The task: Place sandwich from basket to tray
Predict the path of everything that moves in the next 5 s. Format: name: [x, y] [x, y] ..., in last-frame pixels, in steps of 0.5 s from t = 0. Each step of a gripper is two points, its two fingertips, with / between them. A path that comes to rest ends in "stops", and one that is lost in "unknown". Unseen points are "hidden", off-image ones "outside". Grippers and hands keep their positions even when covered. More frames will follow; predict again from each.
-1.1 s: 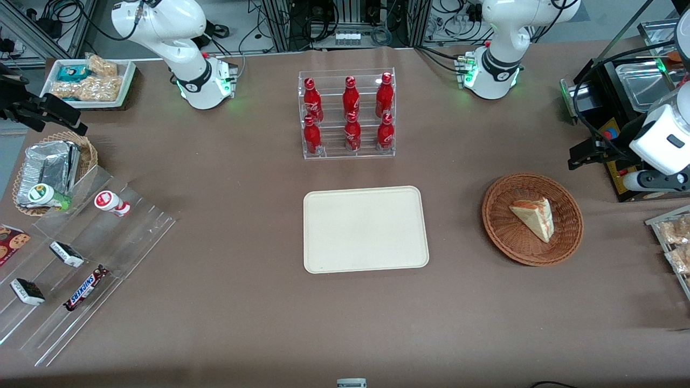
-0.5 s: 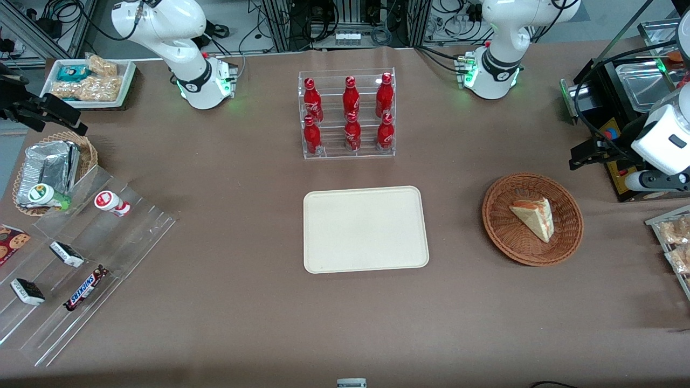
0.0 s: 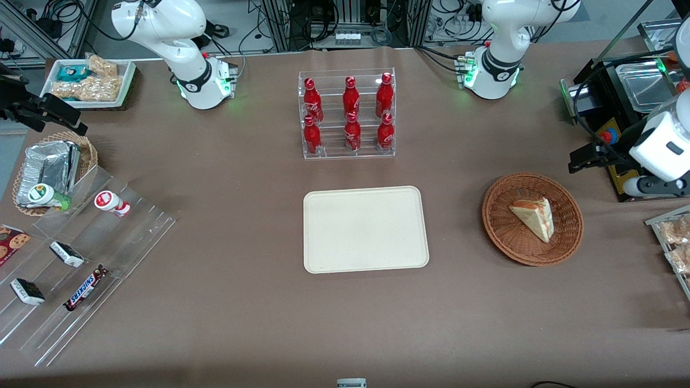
wedge sandwich: [536, 217] [536, 217] [536, 217] [536, 217] [535, 217] [528, 218] [522, 220] [472, 222] [416, 224] [367, 227] [368, 232]
gripper: [571, 169]/[614, 169] [562, 193]/[601, 192] [557, 215]/[591, 210] [546, 226]/[570, 207] [533, 220]/[548, 197] [531, 215]/[541, 199] [531, 212]/[533, 209] [448, 213]/[451, 210] [377, 215]/[381, 214] [365, 211]/[368, 211] [363, 217]/[374, 215]

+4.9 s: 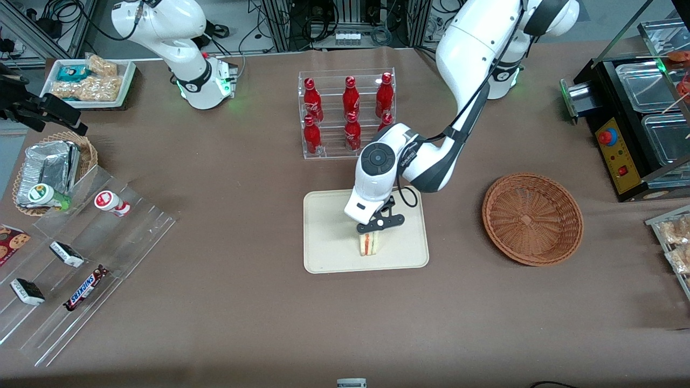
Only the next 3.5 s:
gripper: [364, 217]/[373, 215] [351, 221]/[380, 214] [408, 236]/[440, 224] [501, 231]/[537, 222] [573, 192]/[614, 193] [589, 164]/[634, 168] [583, 166]/[627, 168] [584, 166]/[628, 168]

